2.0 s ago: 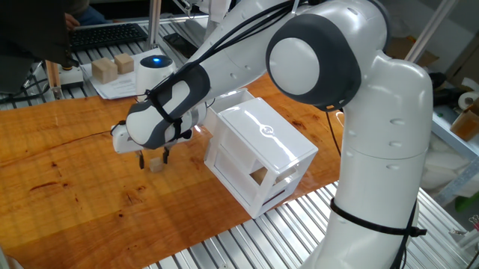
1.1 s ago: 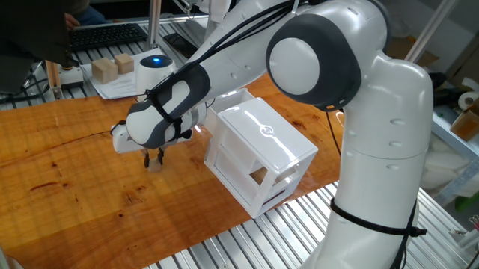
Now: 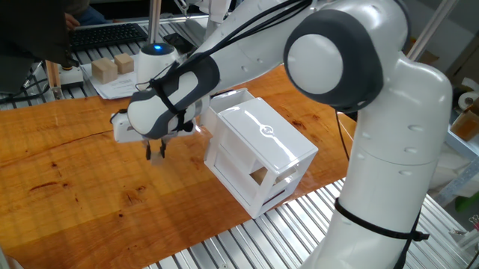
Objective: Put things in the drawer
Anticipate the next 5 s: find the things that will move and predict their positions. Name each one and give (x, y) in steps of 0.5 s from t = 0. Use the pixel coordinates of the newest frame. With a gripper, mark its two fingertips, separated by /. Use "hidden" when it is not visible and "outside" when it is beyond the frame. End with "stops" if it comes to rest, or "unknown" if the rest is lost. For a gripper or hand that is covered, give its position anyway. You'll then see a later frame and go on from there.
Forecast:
small wooden block: (156, 158) (157, 151) (162, 142) (165, 135) (167, 128) (169, 123) (170, 123) (170, 123) (172, 122) (178, 114) (193, 102)
gripper: (160, 158)/(151, 159) (161, 150)/(152, 151) (166, 142)/(157, 142) (168, 135)/(159, 136) (172, 126)/(163, 127) (174, 121)/(164, 122) (174, 122)/(164, 121) (174, 121)/(165, 120) (176, 122)/(166, 121) (182, 114)/(173, 113) (198, 103)/(188, 101)

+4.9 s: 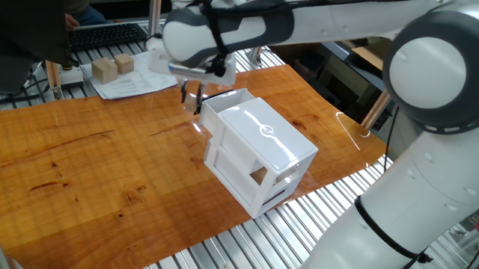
small wooden block: (191, 103) (201, 96) (207, 93) (213, 90) (215, 90) (218, 91) (219, 94) (221, 97) hidden hidden hidden
gripper: (197, 103)/(188, 101) (207, 96)/(197, 94) (213, 93)/(204, 92) (218, 91)/(209, 89) (222, 91)/(213, 88) (223, 93)/(216, 90) (226, 97)/(218, 94) (226, 99)/(219, 96) (227, 99)/(219, 96) (227, 99)/(219, 96) (235, 101)/(210, 92)

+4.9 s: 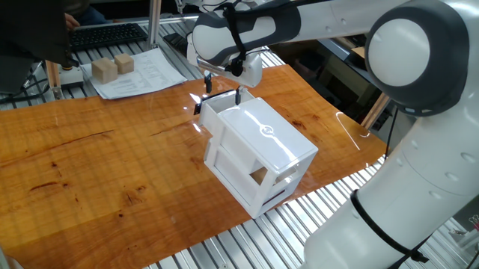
gripper: (236, 102)/(211, 93) (233, 97)/(207, 88) (231, 90)/(205, 80) (222, 86)/(197, 75) (219, 85)/(195, 75) (214, 86)/(190, 74) (212, 88)/(189, 75) (209, 88)/(186, 76) (207, 90)/(185, 77) (208, 94)/(186, 81) (211, 96)/(189, 83)

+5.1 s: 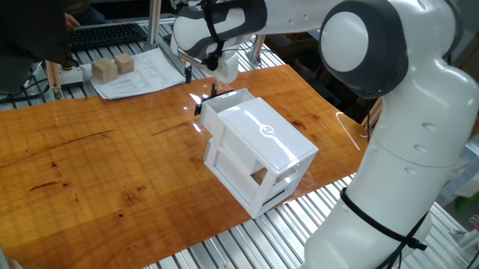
white drawer with black handle: (245, 129) (248, 132) (251, 135) (254, 138) (258, 142) (261, 146) (267, 149) (268, 149) (268, 148) (270, 152) (271, 153)
white plastic cabinet: (260, 155) (260, 155) (260, 155) (260, 155) (261, 156) (263, 158) (269, 163) stops
gripper: (212, 97)/(190, 84) (215, 99)/(192, 86) (217, 102)/(194, 89) (221, 106)/(198, 93) (223, 108)/(200, 95) (226, 111)/(202, 98) (231, 115)/(207, 104) stops

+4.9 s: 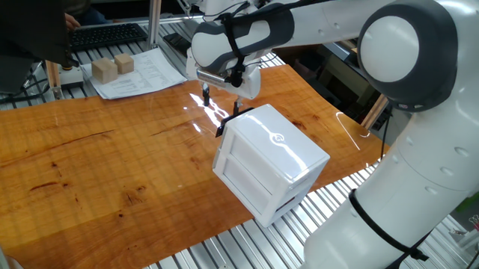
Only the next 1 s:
gripper: (234, 116)/(208, 106) (228, 108)/(203, 99) (224, 99)/(196, 93)

